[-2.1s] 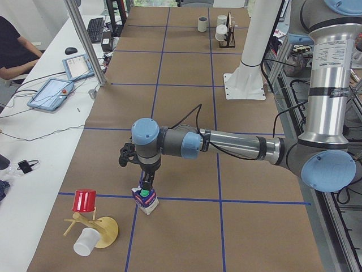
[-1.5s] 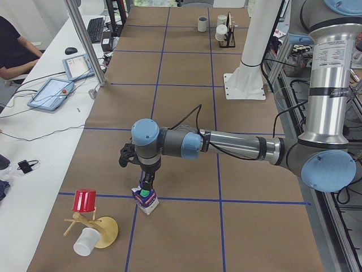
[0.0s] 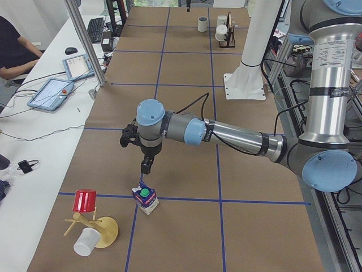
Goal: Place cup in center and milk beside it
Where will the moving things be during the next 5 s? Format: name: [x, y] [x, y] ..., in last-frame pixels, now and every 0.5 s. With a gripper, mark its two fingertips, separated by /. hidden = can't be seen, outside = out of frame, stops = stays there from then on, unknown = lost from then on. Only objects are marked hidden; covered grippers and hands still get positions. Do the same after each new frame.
white mug: [203, 24] [203, 24] [203, 24] [203, 24] [203, 24] [204, 24] [204, 24] [204, 24] [192, 22] [173, 20] [155, 20]
robot's right gripper: [192, 19]/[193, 16] [202, 22]/[200, 19] [200, 25]/[198, 21] [201, 27]/[198, 24] [204, 27]/[200, 24] [206, 26]/[202, 24] [207, 27]/[202, 24] [205, 28]/[204, 27] [199, 25]/[198, 25] [177, 16]/[177, 16] [158, 21]/[158, 21]

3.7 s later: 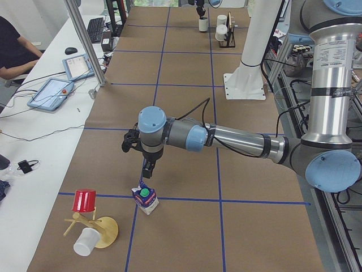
white mug: [204, 24] [184, 21] [164, 19] [155, 31] [155, 57] [157, 66] [160, 72] [161, 75] stops
robot's left gripper: [149, 176]/[157, 157] [149, 176]/[157, 157] [149, 176]/[156, 158] [148, 177]/[155, 159] [146, 184]/[154, 166] [145, 186]/[153, 167] [145, 185]/[153, 167] [140, 180]/[149, 162] [134, 185]/[147, 170] [135, 192]/[149, 177] [135, 198]/[149, 183]
robot's right gripper: [204, 27]/[204, 27] [190, 21]/[190, 21] [167, 14]/[167, 14] [155, 31]/[155, 31] [157, 58]/[157, 58] [164, 71]/[164, 70] [164, 73]/[164, 72] [156, 65]/[158, 60] [155, 42]/[156, 38] [158, 37]/[160, 33] [160, 36]/[161, 33]

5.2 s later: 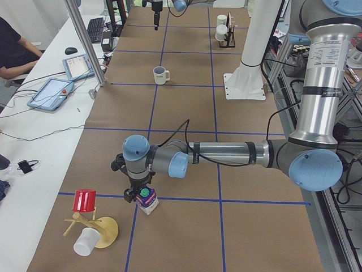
milk carton with green cap: [145, 200] [146, 200] [146, 200] [147, 200] [147, 200] [147, 200] [144, 191] [138, 168] [131, 134] [141, 115] [150, 96]
robot's left gripper: [134, 200]/[148, 184] [135, 204]/[149, 188] [136, 203]/[148, 188] [136, 200]/[145, 187] [137, 199]/[146, 187] [138, 198]/[147, 187] [137, 190]/[142, 183] [127, 166]/[133, 159] [127, 130]/[131, 124] [143, 97]/[144, 92] [150, 81]/[150, 76]

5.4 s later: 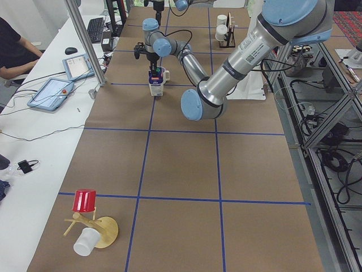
robot's left gripper: [155, 78]/[155, 73] [160, 74]/[160, 69] [161, 75]/[161, 70] [162, 72]/[161, 62] [161, 70]/[159, 57] [155, 98]/[153, 84] [155, 153]/[158, 137] [161, 187]/[164, 169] [160, 193]/[163, 175] [160, 197]/[163, 178] [157, 198]/[160, 178]
robot's right gripper: [161, 36]/[162, 32] [161, 36]/[163, 32] [161, 36]/[163, 32] [161, 35]/[163, 32] [162, 33]/[164, 29] [166, 27]/[167, 22] [171, 16]/[173, 11] [175, 14]/[177, 10] [174, 10]/[176, 5] stops

